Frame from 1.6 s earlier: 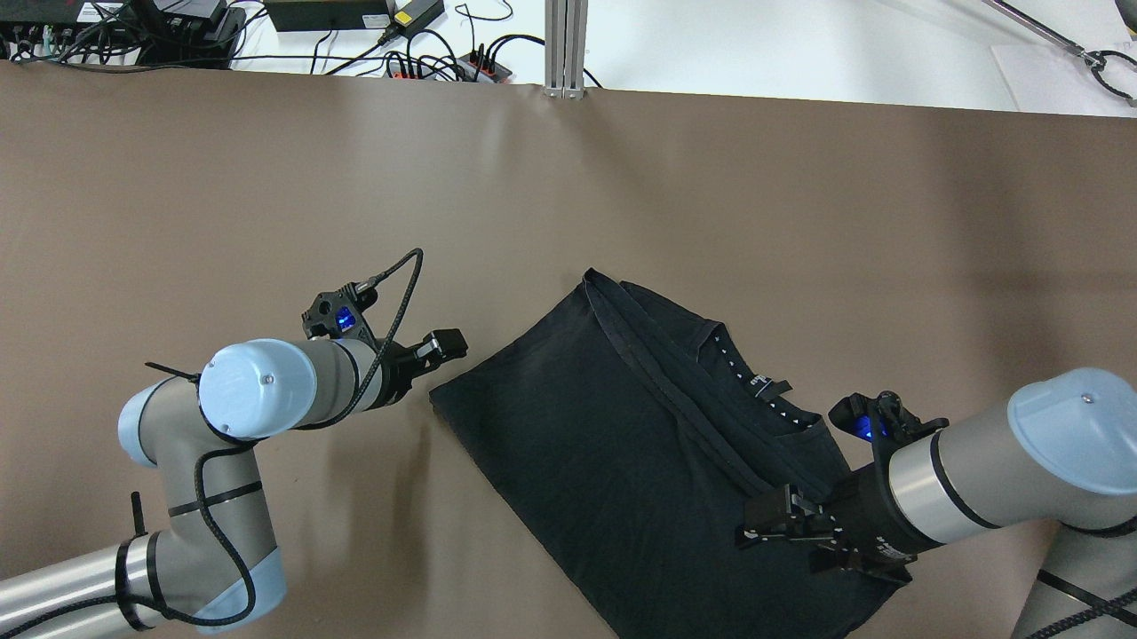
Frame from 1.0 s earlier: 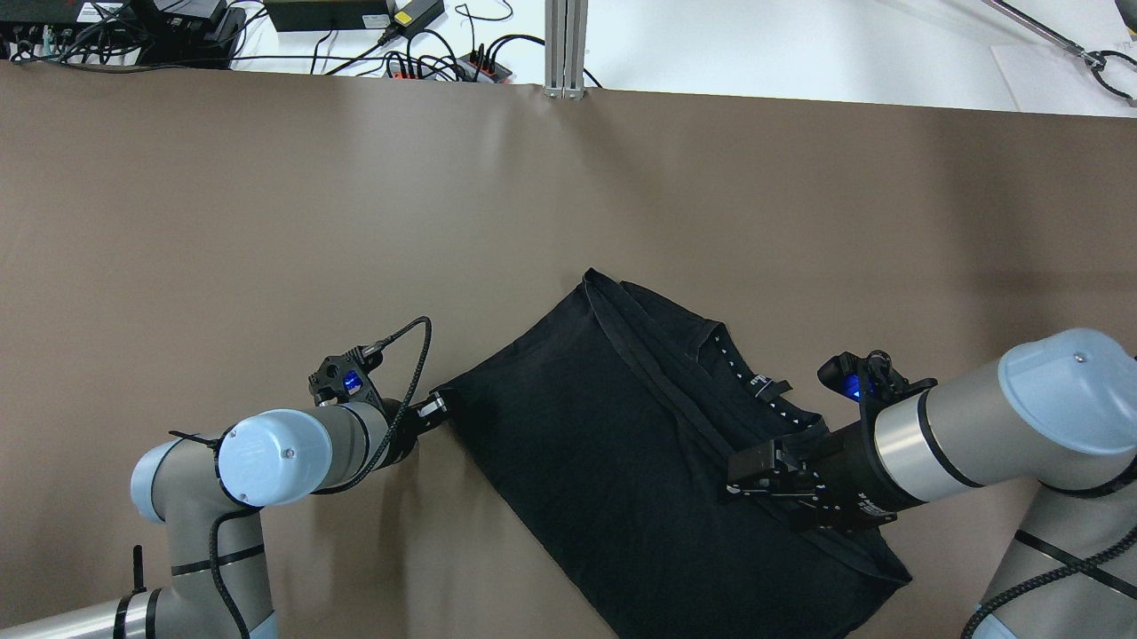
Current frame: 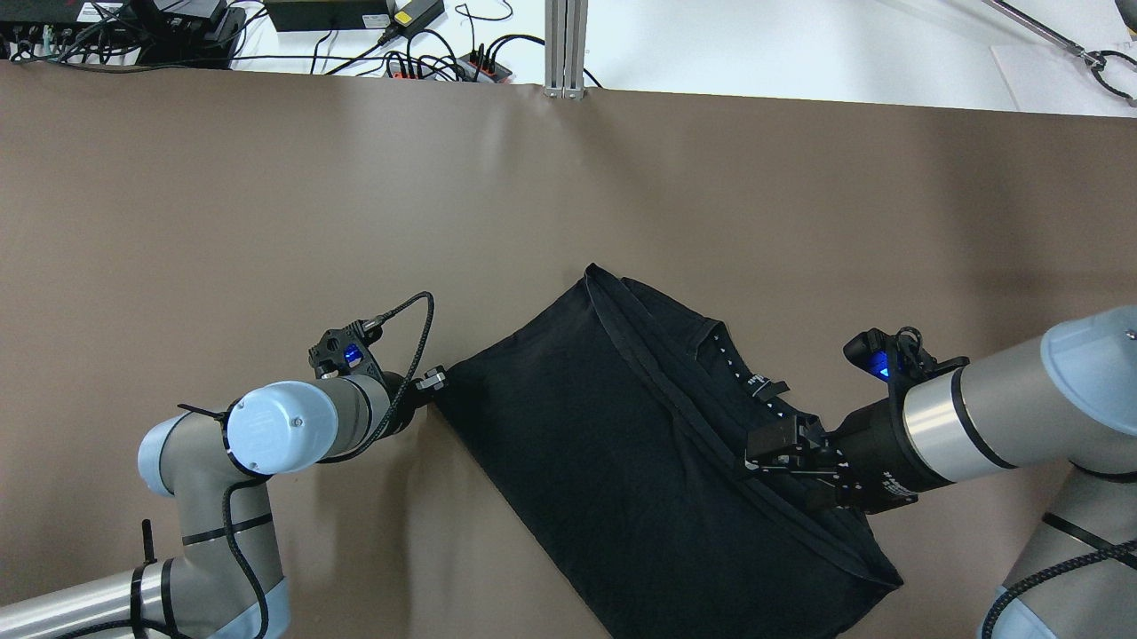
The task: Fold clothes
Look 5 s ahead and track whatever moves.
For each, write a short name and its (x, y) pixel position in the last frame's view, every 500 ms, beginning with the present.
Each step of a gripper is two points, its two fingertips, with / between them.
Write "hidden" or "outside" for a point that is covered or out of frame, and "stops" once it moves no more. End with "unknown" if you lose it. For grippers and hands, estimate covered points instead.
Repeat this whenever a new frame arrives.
black T-shirt: (652, 460) (609, 433) (569, 404) (558, 360) stops
robot's left gripper: (431, 392)/(437, 389) (409, 335)/(409, 335) (408, 218)/(408, 218) (468, 157)/(468, 157) (465, 159)/(483, 151) (424, 169)/(474, 148) (399, 159)/(451, 140) (383, 168)/(435, 149) (370, 189)/(422, 169) stops
robot's right gripper: (738, 473)/(805, 502) (744, 463)/(810, 493) (752, 435)/(817, 466) (751, 416)/(815, 447) (703, 395)/(766, 421) (609, 441)/(666, 452) (605, 494)/(624, 490) (615, 499)/(636, 491) (618, 502)/(641, 492) (619, 506)/(636, 499) (617, 513)/(634, 506)

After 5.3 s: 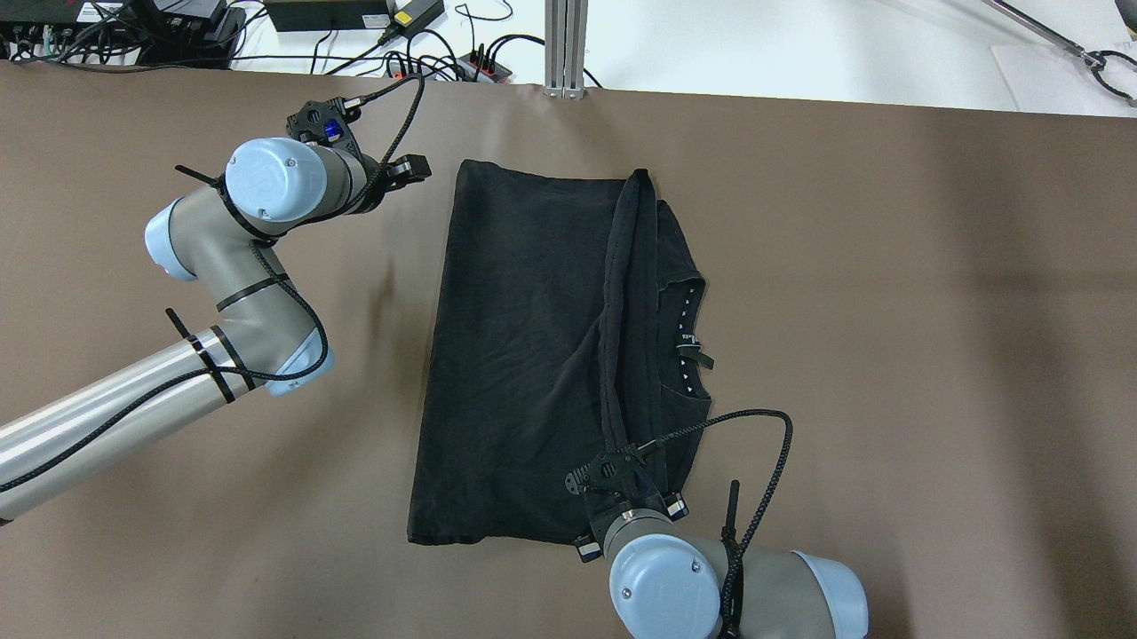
black T-shirt: (556, 359) (566, 374) (577, 390) (581, 396) stops
robot's left gripper: (368, 194)/(419, 175) (367, 196)/(418, 176) (372, 195)/(423, 175) (375, 199)/(427, 179) (375, 200)/(426, 180) (372, 200)/(424, 180) (367, 203)/(418, 183) (367, 205)/(418, 186) (369, 207)/(420, 188) (371, 211)/(423, 192) (376, 217)/(427, 199)
robot's right gripper: (619, 516)/(633, 509) (641, 488)/(641, 488) (699, 552)/(699, 552) (693, 565)/(709, 561) (656, 492)/(719, 477) (645, 387)/(704, 370) (676, 323)/(731, 304) (692, 293)/(748, 278) (646, 357)/(706, 373) (659, 481)/(707, 522) (662, 551)/(702, 591)

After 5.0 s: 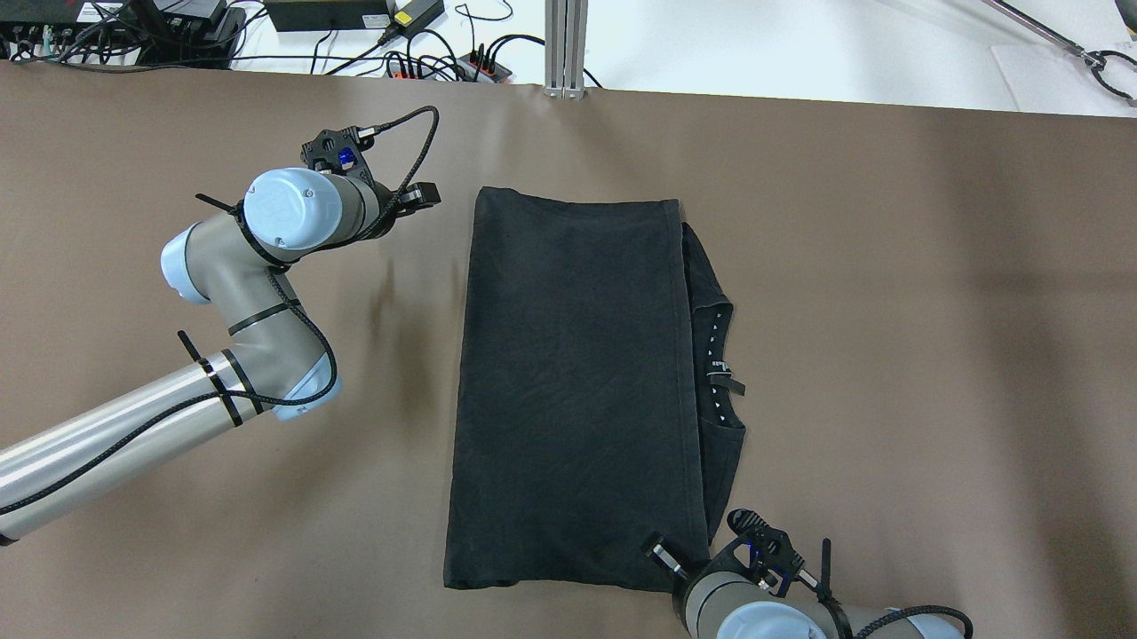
robot's left gripper: (376, 218)/(428, 200) (383, 223)/(434, 206) (382, 223)/(433, 206) (386, 222)/(437, 204) (390, 220)/(442, 203) (388, 221)/(439, 203) (393, 228)/(444, 210) (393, 231)/(444, 213) stops
robot's right gripper: (662, 552)/(703, 592) (667, 552)/(707, 590) (678, 548)/(698, 568) (687, 548)/(688, 549) (689, 548)/(690, 549) (698, 542)/(701, 544) (690, 526)/(719, 553) (699, 533)/(711, 545) (699, 532)/(713, 546) (701, 534)/(713, 546) (702, 537)/(703, 539)

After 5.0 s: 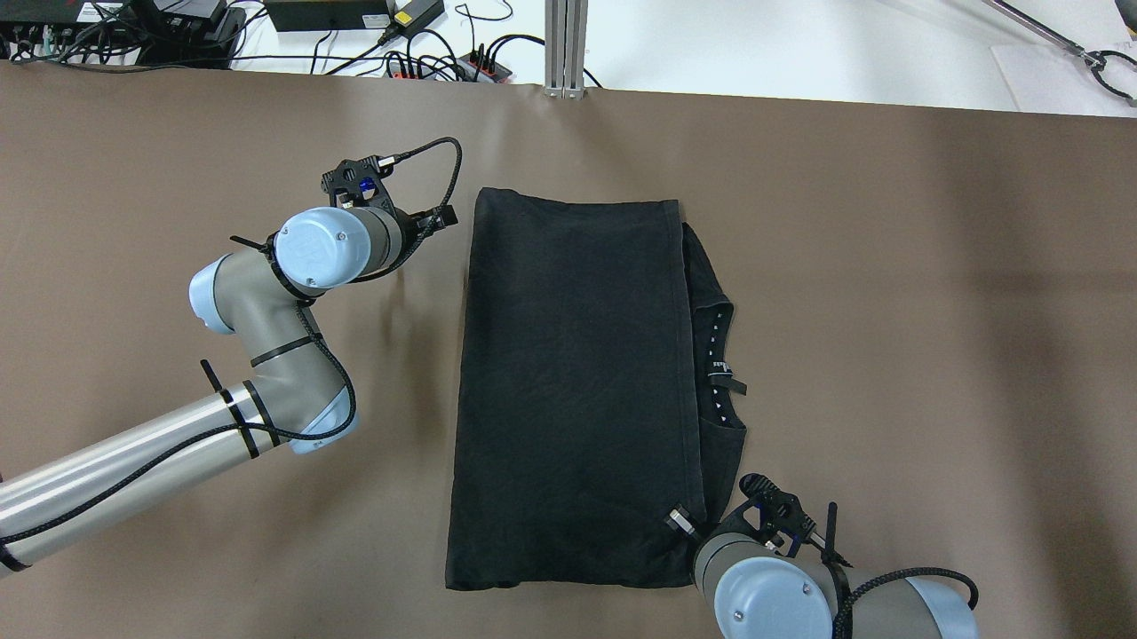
black T-shirt: (586, 392) (583, 395) (584, 401) (585, 405) (585, 405) (585, 405) (587, 404) (593, 360) (595, 314) (596, 289) (597, 275)
robot's left gripper: (393, 238)/(444, 219) (397, 238)/(448, 217) (385, 374)/(431, 339) (407, 517)/(449, 479) (421, 570)/(455, 541) (438, 571)/(450, 560) (446, 568)/(447, 567) (450, 407)/(451, 406) (477, 243)/(478, 242) (481, 185)/(484, 180) (463, 180)/(487, 143)
robot's right gripper: (701, 536)/(703, 538) (691, 539)/(693, 541) (698, 546)/(700, 548) (695, 550)/(697, 552) (695, 550)/(697, 552) (696, 551)/(698, 553) (694, 545)/(696, 547) (700, 427)/(702, 429) (697, 309)/(698, 311) (691, 230)/(693, 232) (697, 185)/(736, 214)

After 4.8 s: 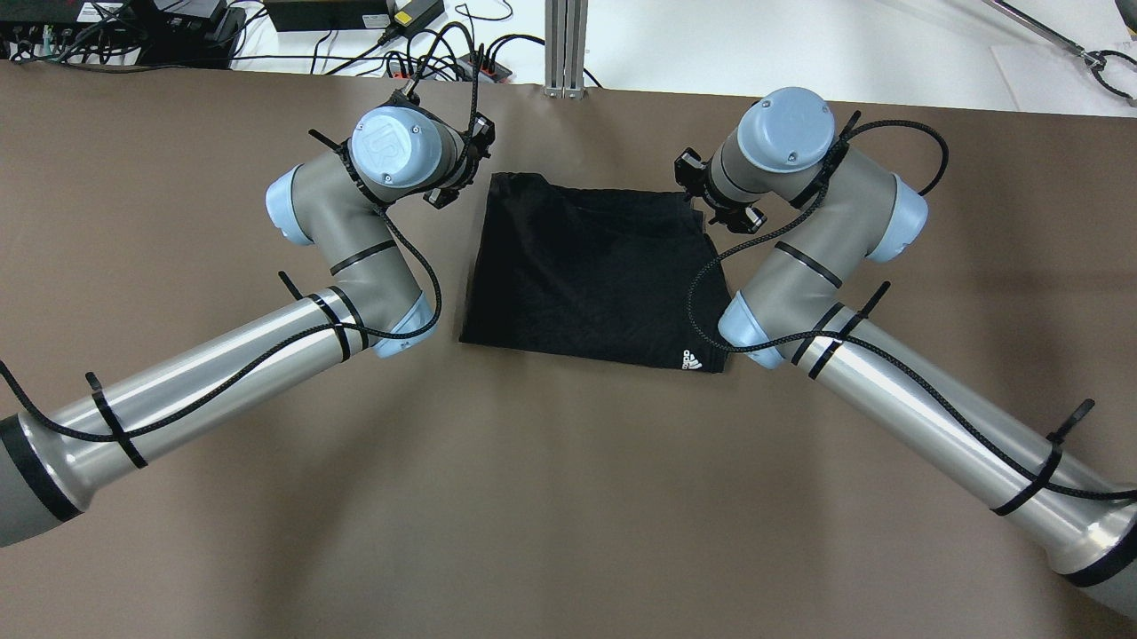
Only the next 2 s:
robot's left gripper: (470, 175)/(484, 154) (462, 180)/(494, 134) (401, 162)/(453, 138) (144, 108)/(216, 124) outside
robot's right gripper: (694, 199)/(714, 217) (703, 182)/(751, 214) (743, 199)/(800, 210) (899, 170)/(962, 155) (1108, 116)/outside

